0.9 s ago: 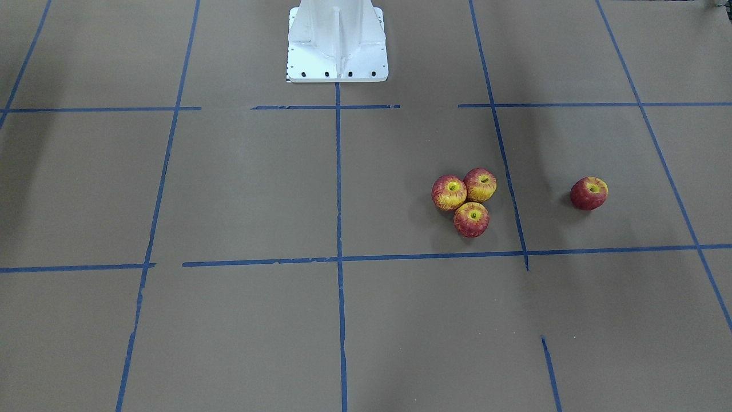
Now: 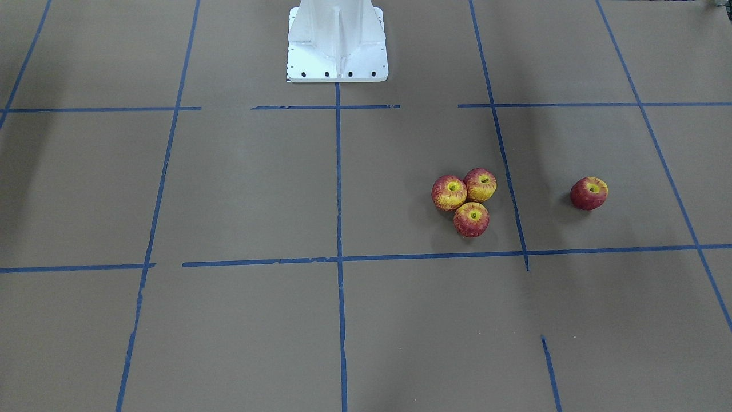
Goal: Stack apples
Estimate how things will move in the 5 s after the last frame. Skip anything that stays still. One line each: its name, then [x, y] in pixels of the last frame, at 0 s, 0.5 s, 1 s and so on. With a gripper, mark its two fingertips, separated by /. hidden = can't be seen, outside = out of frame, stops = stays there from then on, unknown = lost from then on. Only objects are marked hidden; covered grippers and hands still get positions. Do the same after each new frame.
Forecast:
red apple: [589, 193] [589, 193] [589, 193] [589, 193] [589, 193] [587, 191] [580, 185] [550, 180] [522, 181] [499, 183] [476, 185]
robot's left gripper: outside outside [706, 154]/[668, 151] [649, 171]/[613, 174] [616, 190]/[581, 195] [603, 191]/[569, 196] [593, 190]/[566, 193] [563, 177]/[534, 181] [500, 179]/[472, 183] [488, 185]/[460, 190] [482, 186]/[454, 190]

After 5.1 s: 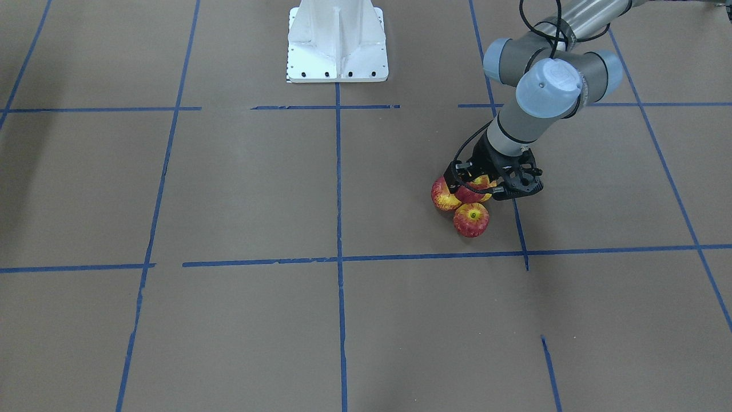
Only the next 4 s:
robot's left gripper: [482, 185]/[454, 190] [492, 180]/[456, 186] [589, 178]/[548, 179] [717, 161]/[671, 158] outside outside outside stops

